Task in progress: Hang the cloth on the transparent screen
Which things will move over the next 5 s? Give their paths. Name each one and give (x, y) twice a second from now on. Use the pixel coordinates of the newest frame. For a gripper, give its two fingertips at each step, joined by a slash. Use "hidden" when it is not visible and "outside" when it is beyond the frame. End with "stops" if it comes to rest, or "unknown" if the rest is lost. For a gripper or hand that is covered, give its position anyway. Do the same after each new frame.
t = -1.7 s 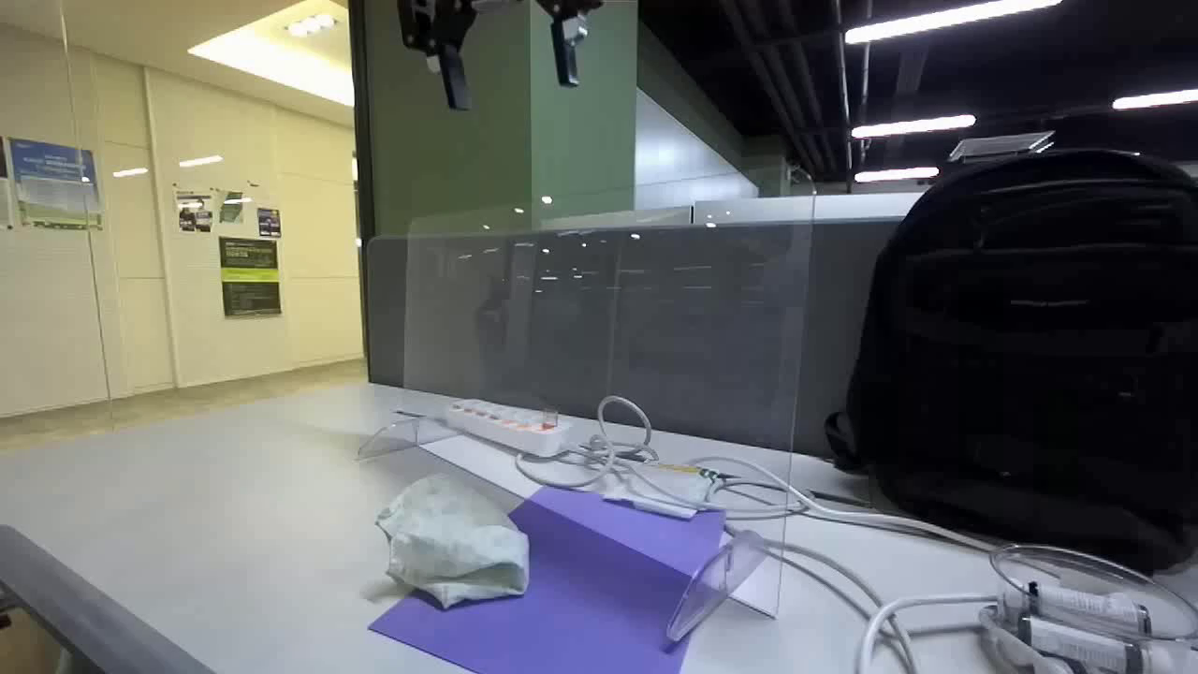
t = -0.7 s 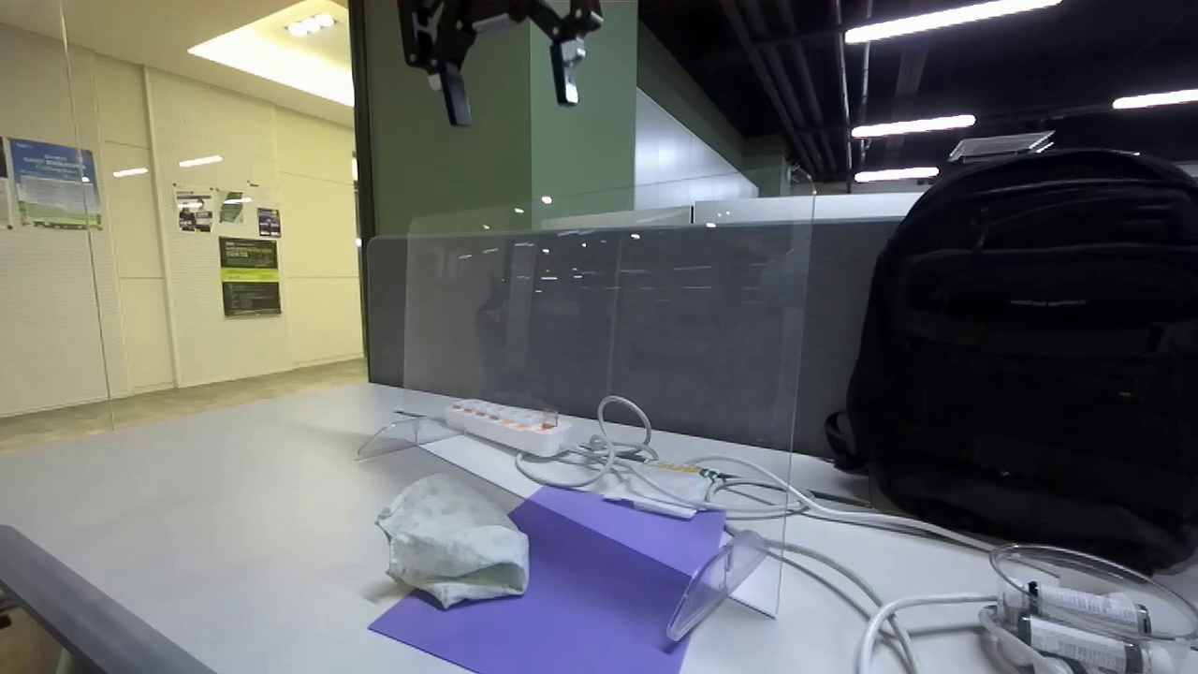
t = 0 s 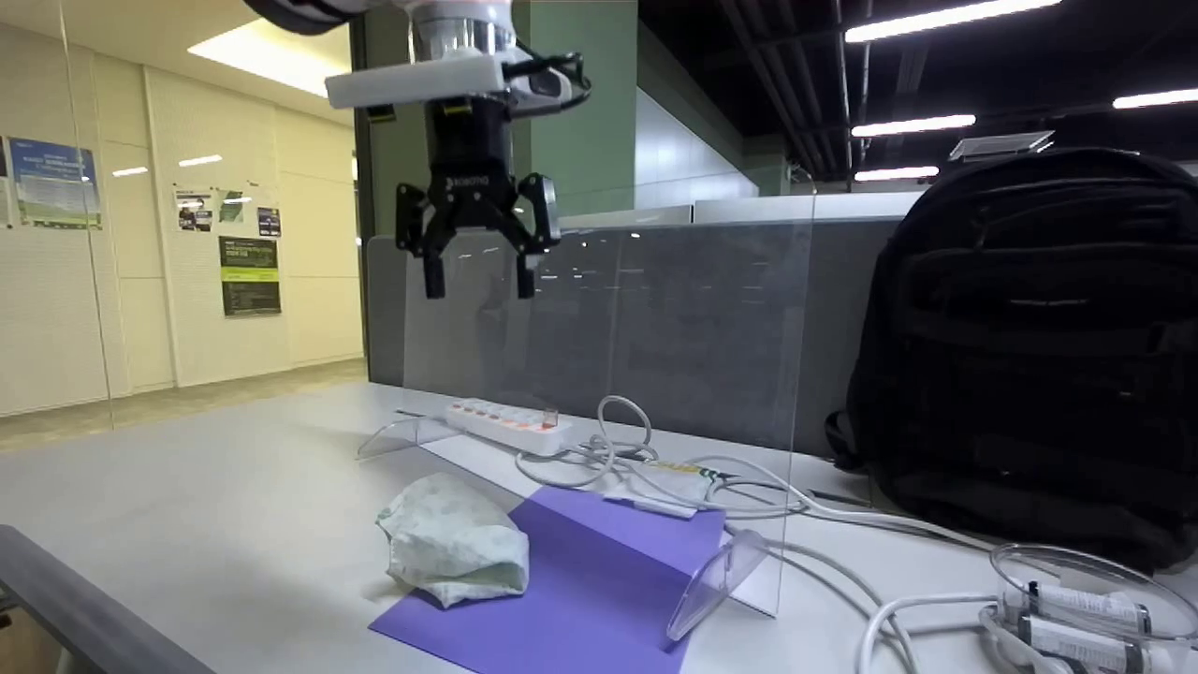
gripper: (524, 297)/(441, 299) (475, 377)/(397, 376) (471, 399)/(393, 397) (501, 447)/(416, 450) (510, 506)/(422, 503) (487, 536)/(406, 526) (481, 540)/(405, 529) (470, 557)/(421, 549) (450, 566)/(442, 564) (450, 567)/(447, 567) (481, 554)/(444, 542)

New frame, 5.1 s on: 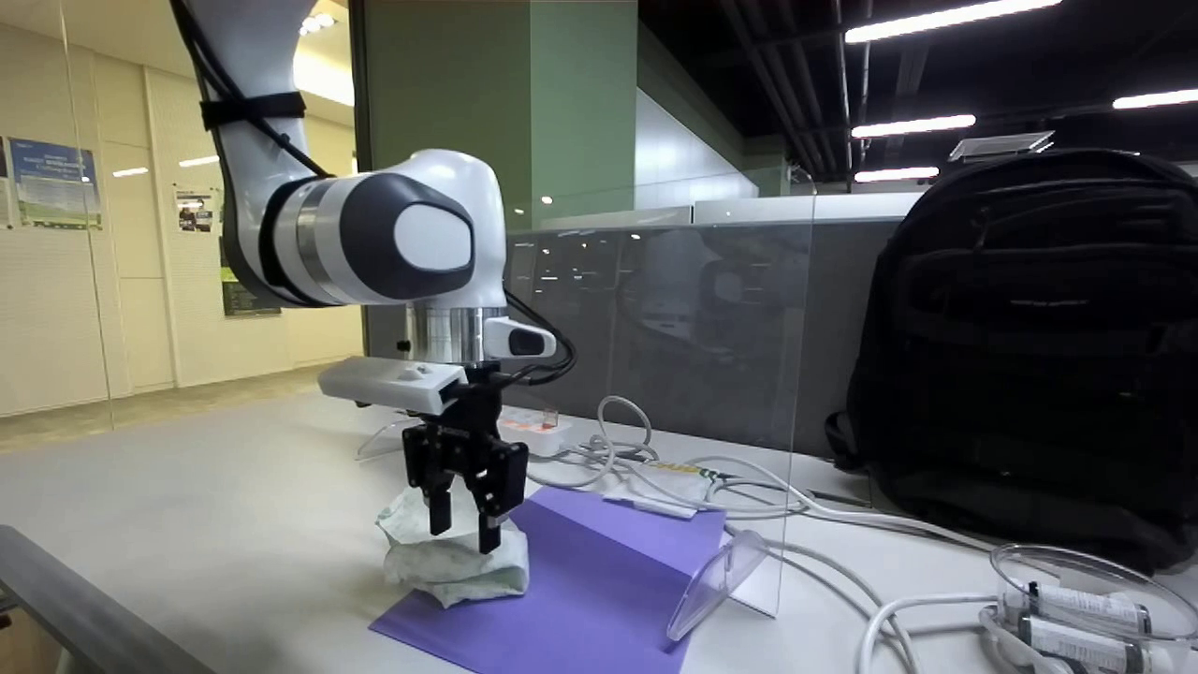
pale green patterned cloth: (453, 543) (453, 543) (453, 547) (450, 547) (446, 537) (433, 476) (432, 431) (432, 395) (442, 322) (484, 234) (515, 205)
gripper: (489, 548)/(444, 533) (497, 551)/(434, 528) (483, 576)/(435, 555) (460, 568)/(445, 561) (446, 518)/(445, 518) (425, 402)/(424, 402) (411, 279)/(409, 279) (413, 273)/(411, 273) (440, 190)/(439, 191) (480, 105)/(479, 105) (555, 81)/(553, 81)

